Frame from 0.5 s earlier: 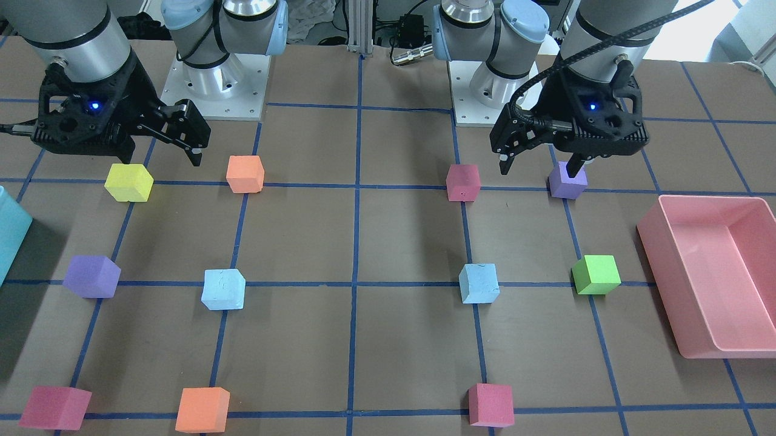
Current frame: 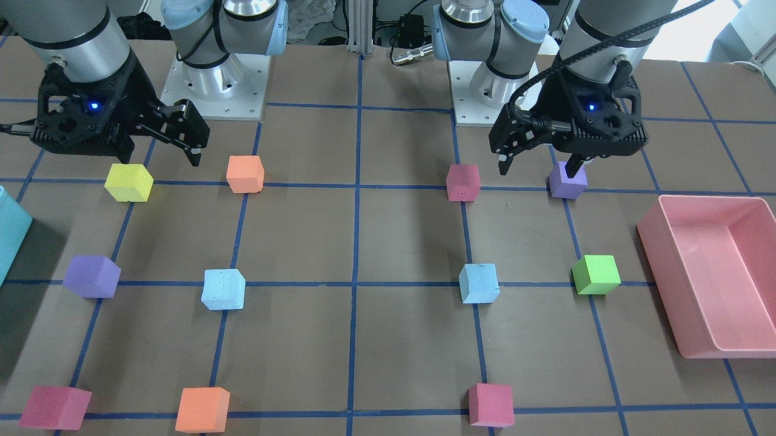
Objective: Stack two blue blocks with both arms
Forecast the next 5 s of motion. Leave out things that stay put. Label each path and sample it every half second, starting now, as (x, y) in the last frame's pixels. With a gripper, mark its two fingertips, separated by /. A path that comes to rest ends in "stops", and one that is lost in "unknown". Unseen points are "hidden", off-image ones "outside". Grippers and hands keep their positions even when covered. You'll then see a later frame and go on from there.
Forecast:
light blue block: (223, 289) (223, 289) (223, 289) (223, 289) (223, 289) (224, 291) (228, 293) (276, 259) (324, 226) (355, 205) (354, 205)
light blue block: (479, 283) (479, 283) (479, 283) (479, 283) (479, 283) (479, 283) (479, 283) (482, 285) (484, 286) (488, 278) (493, 253)
robot's left gripper: (564, 175)/(503, 172) (553, 200)/(495, 198) (527, 261)/(476, 260) (512, 274)/(466, 273) (506, 282)/(462, 281) (503, 286)/(460, 285) (500, 284)/(458, 284) (493, 290)/(463, 289) (494, 292)/(470, 292) (502, 289)/(476, 288) (508, 253)/(480, 252)
robot's right gripper: (195, 161)/(131, 159) (198, 166)/(134, 164) (206, 203)/(147, 201) (217, 266)/(163, 266) (233, 288)/(184, 289) (242, 287)/(196, 288) (235, 300)/(209, 301) (288, 270)/(262, 269) (353, 222)/(331, 221) (369, 206)/(348, 205) (369, 204)/(345, 203)

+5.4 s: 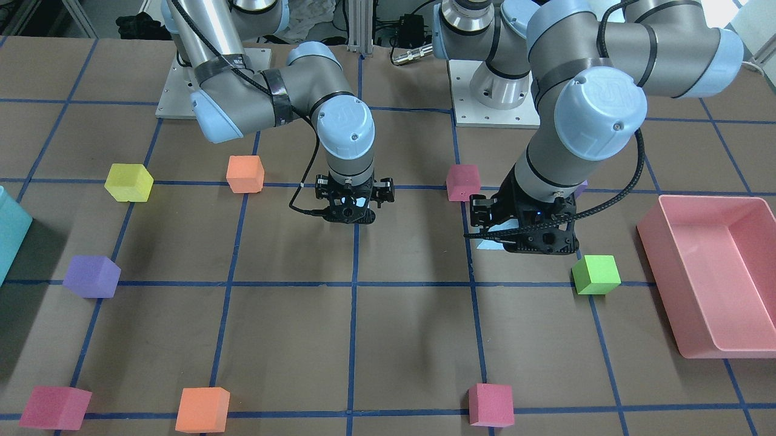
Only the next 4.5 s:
light blue block: (495, 230) (492, 214) (432, 198) (377, 194) (358, 194) (354, 190) stops
robot's left gripper: (511, 233)/(483, 232) (503, 207)/(474, 207) (449, 193)/(421, 191) (392, 196)/(366, 195) (370, 199)/(345, 198) (366, 195)/(342, 194) (367, 193)/(343, 192) (366, 189)/(331, 187) (383, 193)/(337, 187) (476, 195)/(421, 190)
robot's right gripper: (375, 204)/(336, 201) (356, 203)/(309, 198) (272, 215)/(216, 211) (206, 199)/(145, 188) (196, 181)/(135, 169) (195, 178)/(134, 165) (194, 177)/(132, 165) (194, 177)/(132, 165) (194, 175)/(132, 163) (196, 164)/(133, 153)

